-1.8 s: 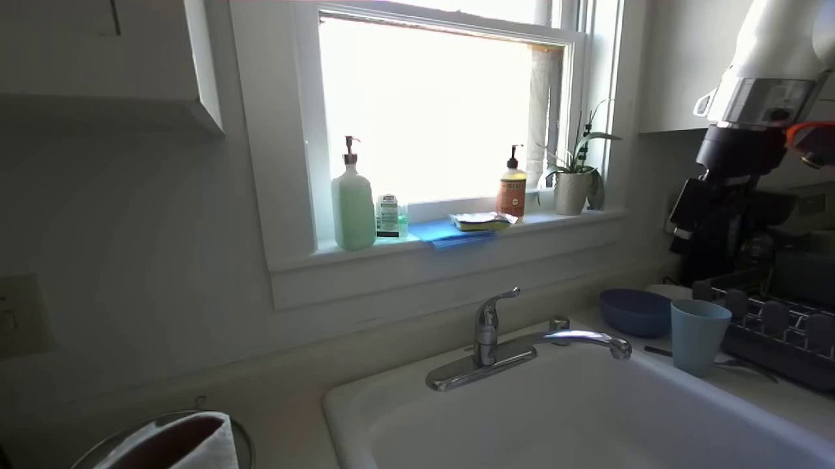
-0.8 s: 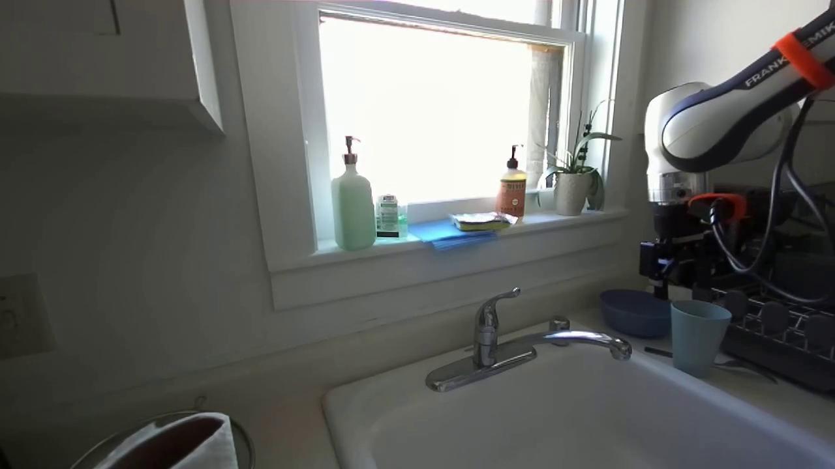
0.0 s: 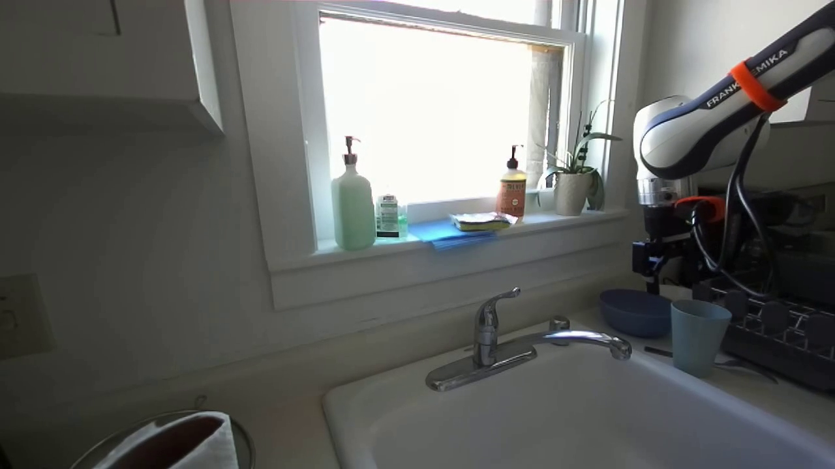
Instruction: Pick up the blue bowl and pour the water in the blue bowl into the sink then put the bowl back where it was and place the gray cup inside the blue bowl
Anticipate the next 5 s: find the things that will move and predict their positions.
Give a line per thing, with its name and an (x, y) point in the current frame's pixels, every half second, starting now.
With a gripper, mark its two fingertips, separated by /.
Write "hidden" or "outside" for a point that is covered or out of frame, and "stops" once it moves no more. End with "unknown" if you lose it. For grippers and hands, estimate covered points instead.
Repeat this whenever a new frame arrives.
blue bowl: (637, 313) (637, 313) (637, 313) (637, 313) (637, 313) (638, 312) (637, 309) (641, 292) (645, 278) (650, 265) (652, 257)
gripper: (692, 282)/(656, 293) (685, 271)/(648, 280) (654, 279)/(621, 289) (628, 294)/(601, 306) (620, 302)/(600, 312) (613, 307)/(606, 311) (612, 310)/(611, 311) (613, 297)/(612, 298) (617, 278)/(616, 279) (625, 270)/(624, 270) (625, 252)/(624, 252)

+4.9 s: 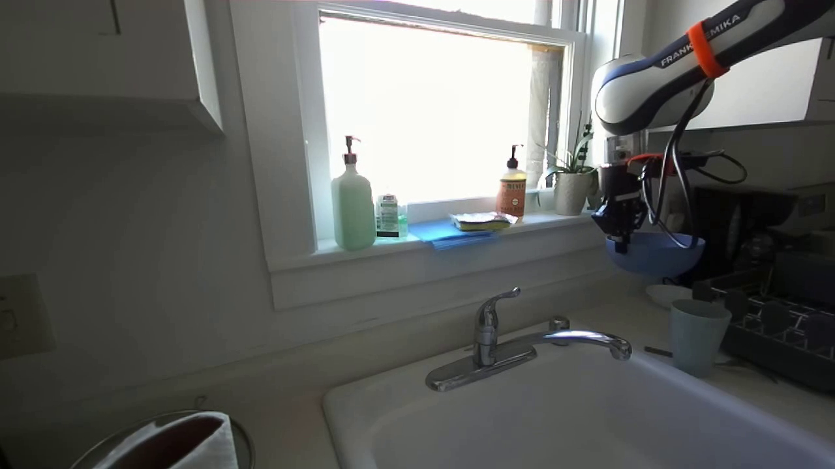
blue bowl: (655, 255) (643, 262) (620, 283) (618, 298) (619, 307) (629, 305) (645, 294) (648, 276) (654, 263) (657, 254) (660, 246)
gripper: (625, 252)/(623, 252) (615, 256)/(613, 256) (598, 272)/(597, 272) (603, 292)/(603, 292) (614, 291)/(614, 290) (622, 286)/(622, 285) (642, 267)/(642, 266) (652, 240)/(652, 238) (666, 222)/(666, 219) (674, 206)/(675, 203) (680, 193)/(681, 190)

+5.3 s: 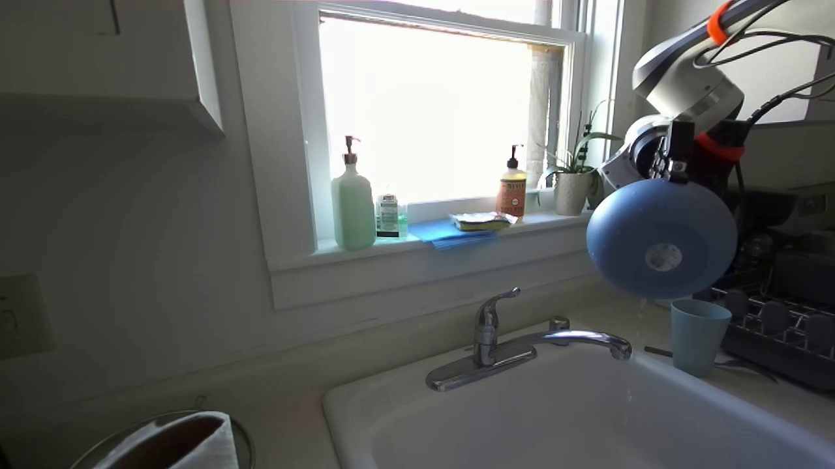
blue bowl: (661, 240) (648, 240) (635, 241) (618, 251) (599, 267) (598, 280) (609, 291) (618, 297) (628, 299) (632, 306) (629, 312)
gripper: (681, 189)/(682, 186) (679, 187)/(680, 184) (667, 191)/(668, 189) (627, 215)/(627, 213) (597, 247)/(597, 246) (589, 267)/(589, 267) (597, 284)/(596, 284) (603, 288)/(602, 288) (615, 295)/(614, 295) (618, 304)/(617, 304) (612, 310)/(611, 310)

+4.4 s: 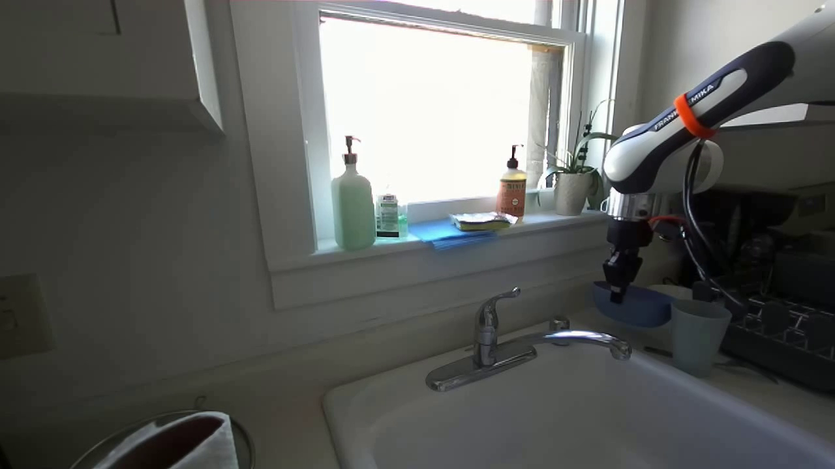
gray-blue cup: (698, 336) (698, 336) (698, 336) (698, 336) (698, 336) (698, 336) (698, 336) (698, 336) (700, 336) (697, 327) (687, 305)
gripper: (619, 302)/(618, 303) (613, 308)/(612, 309) (607, 314)/(605, 315) (604, 301)/(589, 306) (624, 277)/(594, 280) (680, 278)/(644, 283) (715, 299)/(677, 307) (711, 317)/(688, 323) (693, 320)/(691, 321) (688, 315)/(686, 315) (681, 284)/(680, 285)

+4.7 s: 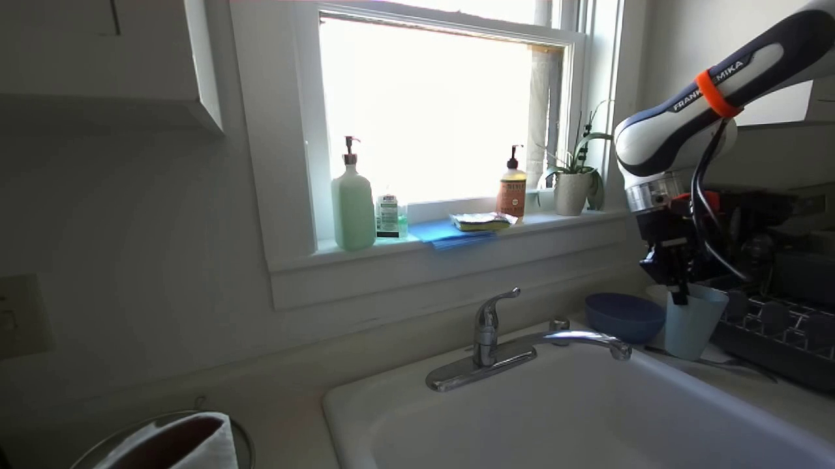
gray-blue cup: (693, 320) (682, 292) (671, 267) (664, 269) (656, 271) (647, 284) (638, 297) (631, 306) stops
gripper: (686, 303)/(684, 304) (675, 265)/(674, 265) (669, 250)/(668, 251) (666, 251)/(665, 252) (655, 256)/(654, 257) (641, 270)/(640, 270) (637, 284)/(636, 284) (636, 278)/(630, 284) (630, 258)/(617, 269) (628, 229)/(611, 238) (642, 208)/(624, 215)

